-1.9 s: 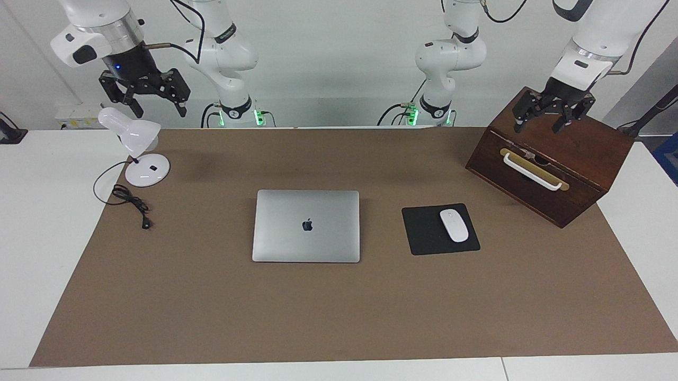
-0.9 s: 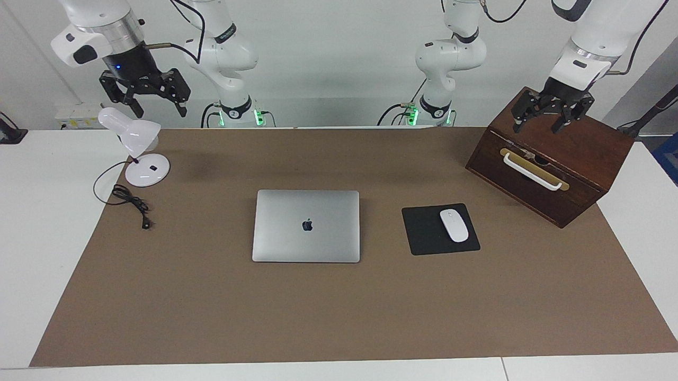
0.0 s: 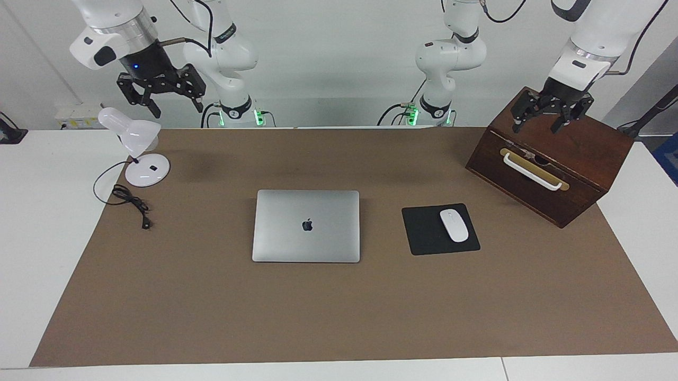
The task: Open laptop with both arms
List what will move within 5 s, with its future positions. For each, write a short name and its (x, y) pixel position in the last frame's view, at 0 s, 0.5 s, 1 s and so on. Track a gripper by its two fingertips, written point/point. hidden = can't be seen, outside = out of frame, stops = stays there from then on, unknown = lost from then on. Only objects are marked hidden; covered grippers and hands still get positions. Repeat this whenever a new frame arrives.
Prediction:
robot's left gripper: (518, 129)/(553, 130) (519, 130)/(550, 131) (535, 138)/(536, 138) (517, 149)/(517, 149) (466, 160)/(466, 160) (435, 166)/(436, 166) (406, 174)/(406, 174) (374, 181)/(374, 182) (364, 182)/(364, 182) (357, 189)/(358, 189) (354, 195)/(354, 195)
robot's right gripper: (159, 115)/(198, 110) (198, 125)/(237, 116) (217, 145)/(254, 135) (214, 158)/(250, 149) (227, 158)/(256, 157) (259, 151)/(278, 160) (286, 157)/(298, 169) (285, 166)/(292, 182) (289, 163)/(295, 179) (296, 171)/(299, 187) (295, 183)/(296, 196)

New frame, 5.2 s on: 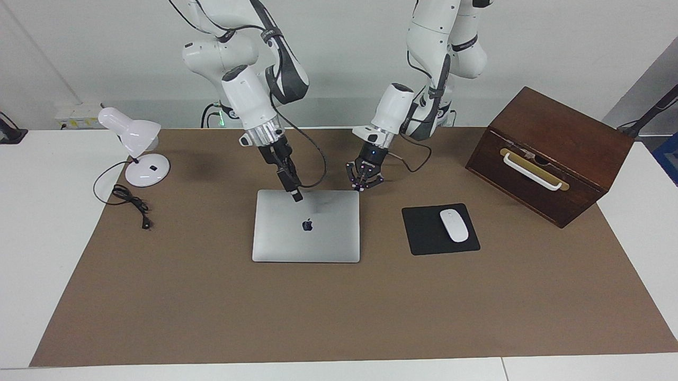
robot's right gripper: (298, 187)/(299, 200) (299, 187)/(301, 201) (298, 188)/(301, 202) (298, 189)/(300, 203) (298, 192)/(300, 206) (299, 194)/(302, 208) (300, 199)/(303, 212) (300, 203)/(302, 216) (296, 208)/(297, 220) (292, 217)/(292, 229) (290, 224)/(289, 235)

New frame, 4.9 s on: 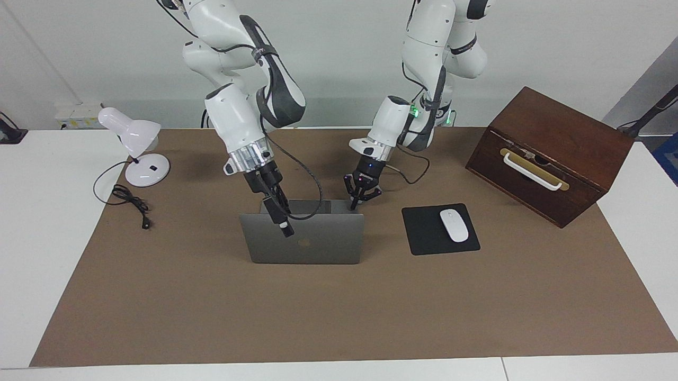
robot's left gripper: (352, 209)/(353, 210) (352, 209)/(353, 210) (352, 209)/(353, 210) (352, 210)/(353, 210) (350, 212)/(350, 212) (358, 208)/(358, 208) (377, 189)/(378, 189) (428, 161)/(428, 161) (475, 141)/(489, 143) (490, 133)/(523, 137) (512, 130)/(547, 131)
robot's right gripper: (290, 223)/(289, 234) (284, 229)/(284, 241) (277, 233)/(276, 245) (277, 234)/(276, 247) (280, 219)/(282, 234) (284, 202)/(288, 218) (271, 192)/(282, 205) (245, 195)/(269, 203) (213, 187)/(245, 190) (203, 164)/(237, 165) (197, 154)/(232, 155)

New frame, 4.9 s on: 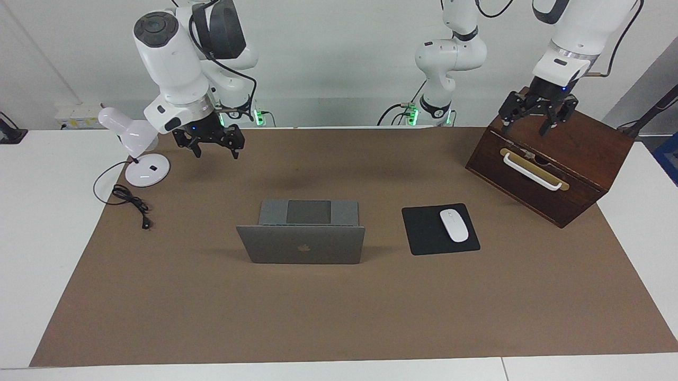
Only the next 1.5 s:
robot's left gripper: (507, 132)/(541, 133) (519, 126)/(556, 125) (513, 129)/(549, 129) (510, 129)/(545, 129)
robot's right gripper: (200, 155)/(235, 156) (166, 142)/(202, 144) (153, 143)/(190, 145) (154, 151)/(191, 152)

